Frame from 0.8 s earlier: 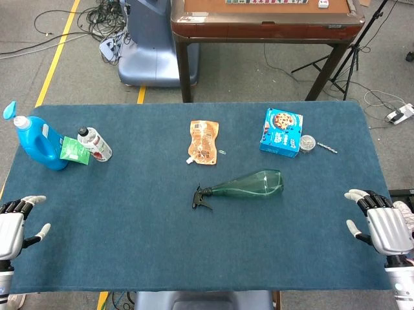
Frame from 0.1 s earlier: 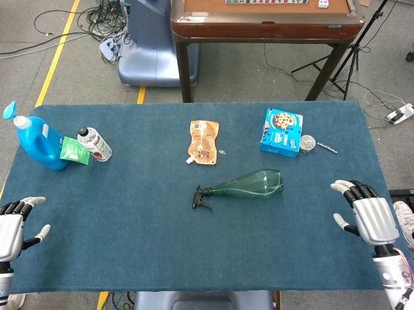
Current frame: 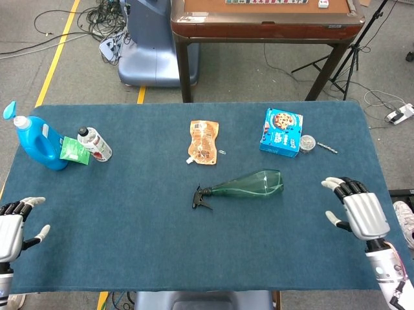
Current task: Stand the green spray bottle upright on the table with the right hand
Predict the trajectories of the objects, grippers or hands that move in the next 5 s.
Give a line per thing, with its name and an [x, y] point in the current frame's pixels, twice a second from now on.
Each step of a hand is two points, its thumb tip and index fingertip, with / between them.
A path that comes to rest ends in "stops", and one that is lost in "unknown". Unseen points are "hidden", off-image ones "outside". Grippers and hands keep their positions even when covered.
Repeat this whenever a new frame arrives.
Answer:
green spray bottle: [243, 187] [243, 187] [243, 187] [243, 187] [243, 187] [243, 186] [244, 183] [238, 180] [224, 179] [223, 182] [226, 185]
left robot hand: [49, 226]/[45, 199] [46, 227]/[41, 200] [43, 228]/[37, 202] [39, 229]/[32, 203] [36, 230]/[29, 204] [33, 233]/[25, 206] [34, 233]/[26, 206] [35, 231]/[27, 205] [36, 231]/[28, 204] [38, 232]/[30, 205] [40, 232]/[33, 205]
right robot hand: [327, 212]/[322, 183] [289, 205]/[278, 177] [254, 198]/[238, 172] [234, 196]/[217, 172] [224, 195]/[208, 178] [222, 194]/[209, 178] [223, 193]/[213, 178] [220, 190]/[212, 173] [215, 185]/[210, 165] [219, 183]/[216, 162] [223, 189]/[220, 165]

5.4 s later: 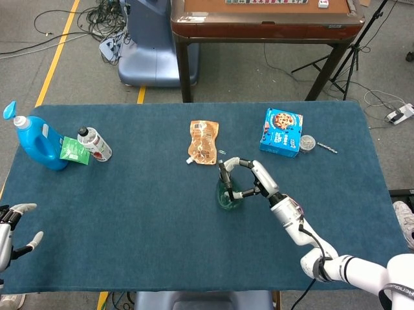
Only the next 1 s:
right robot hand: [226, 193]/[224, 167] [232, 193]/[227, 157] [237, 195]/[234, 151]

